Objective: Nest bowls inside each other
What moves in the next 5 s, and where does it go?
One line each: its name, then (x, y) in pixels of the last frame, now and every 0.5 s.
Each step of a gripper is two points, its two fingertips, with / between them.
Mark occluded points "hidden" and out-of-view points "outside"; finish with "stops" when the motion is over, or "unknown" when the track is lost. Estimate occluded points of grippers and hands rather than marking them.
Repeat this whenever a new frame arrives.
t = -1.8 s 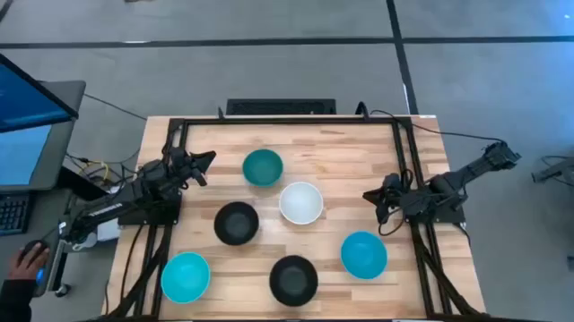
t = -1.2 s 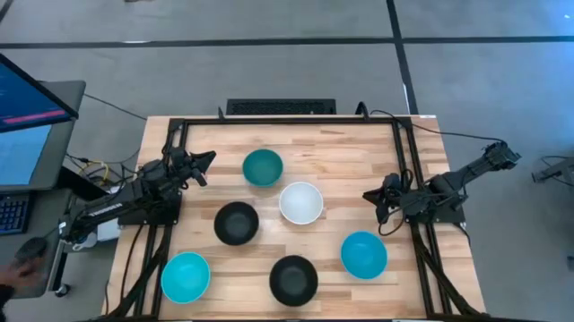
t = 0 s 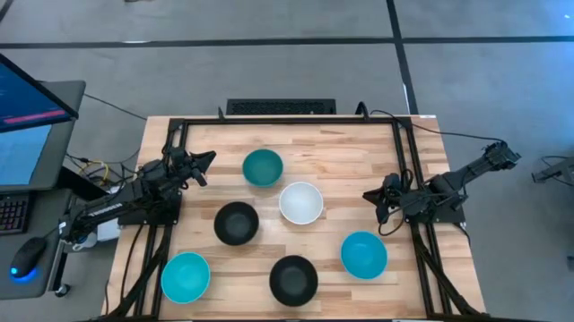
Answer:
robot's left gripper: (215, 153)/(216, 154) (214, 151)/(215, 152) (214, 151)/(215, 152) (216, 154)/(217, 155) (208, 153)/(208, 154) (208, 146)/(209, 148) (209, 139)/(210, 141) (210, 145)/(211, 147) (213, 154)/(214, 157) (213, 169)/(213, 172) (213, 169)/(213, 172)
robot's right gripper: (363, 196)/(364, 193) (363, 196)/(364, 193) (359, 186)/(361, 184) (358, 176)/(359, 175) (358, 172)/(358, 172) (358, 171)/(358, 169) (337, 177)/(338, 173) (326, 181)/(327, 177) (312, 184)/(313, 181) (312, 184)/(313, 181) (303, 176)/(304, 173)

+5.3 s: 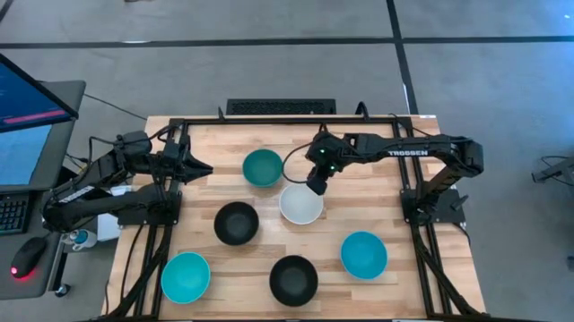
white bowl: (301, 203) (301, 203) (301, 203) (301, 203) (302, 202) (302, 203) (303, 206) (302, 219) (301, 231) (300, 248) (297, 266)
robot's right gripper: (308, 179)/(310, 176) (306, 189)/(307, 186) (311, 185)/(312, 182) (311, 188)/(313, 185) (310, 186)/(311, 184) (308, 192)/(309, 189) (306, 188)/(306, 188) (307, 194)/(307, 194) (301, 210)/(301, 210) (301, 231)/(301, 231) (294, 249)/(294, 249)

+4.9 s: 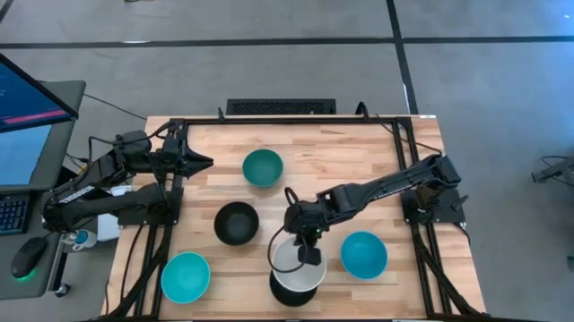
white bowl: (299, 265) (290, 270) (289, 275) (295, 280) (292, 283) (291, 280) (289, 257) (288, 242) (289, 243) (286, 247) (286, 247)
robot's right gripper: (296, 245)/(296, 245) (289, 255)/(289, 255) (292, 260)/(292, 260) (298, 259)/(298, 259) (296, 263)/(297, 262) (293, 260)/(293, 258) (291, 240)/(292, 237) (290, 222)/(291, 219) (294, 223)/(295, 220) (293, 225)/(294, 222) (322, 222)/(323, 218)

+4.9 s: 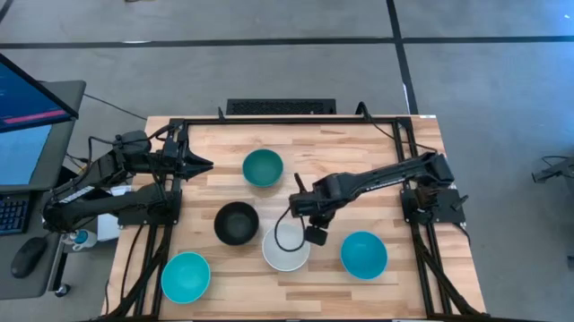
robot's left gripper: (214, 164)/(214, 167) (214, 165)/(214, 167) (214, 164)/(213, 167) (214, 164)/(214, 166) (214, 164)/(214, 166) (212, 174)/(212, 176) stops
robot's right gripper: (318, 222)/(319, 219) (340, 230)/(342, 227) (354, 234)/(355, 231) (362, 234)/(362, 230) (363, 235)/(363, 232) (359, 237)/(359, 234) (358, 237)/(358, 234) (359, 230)/(358, 226) (360, 236)/(359, 227) (356, 240)/(355, 232) (351, 243)/(350, 237)

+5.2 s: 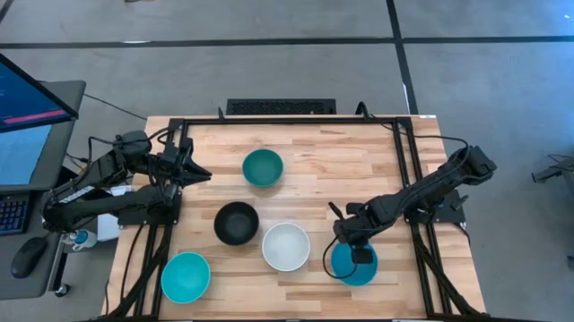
blue bowl: (354, 262) (348, 259) (312, 235) (297, 231) (292, 239) (288, 246) (287, 251) (287, 254) stops
robot's right gripper: (351, 241)/(351, 240) (346, 236)/(346, 236) (317, 210)/(317, 209) (302, 219)/(302, 219) (294, 226)/(294, 226) (294, 228)/(295, 228) (295, 229)/(295, 229) (294, 231)/(294, 229) (293, 239)/(294, 235) (295, 237)/(296, 233) (295, 216)/(297, 211)

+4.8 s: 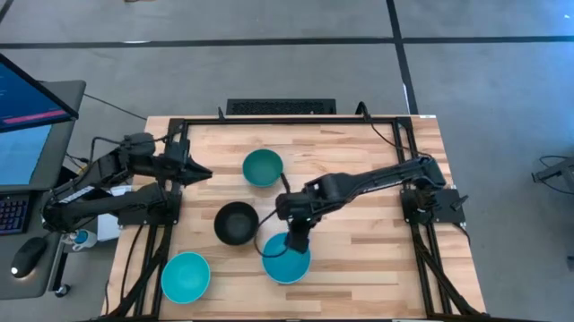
robot's left gripper: (213, 174)/(212, 176) (207, 189)/(207, 190) (203, 205)/(202, 207) (218, 214)/(217, 216) (217, 216)/(216, 218) (217, 217)/(216, 219) (215, 219)/(215, 222) (218, 216)/(217, 218) (222, 216)/(222, 218) (223, 209)/(223, 211) (219, 206)/(219, 207)
robot's right gripper: (293, 231)/(295, 227) (301, 198)/(302, 193) (299, 182)/(300, 177) (299, 193)/(299, 188) (298, 197)/(298, 192) (287, 202)/(287, 197) (267, 205)/(267, 200) (279, 204)/(279, 200) (293, 205)/(293, 202) stops

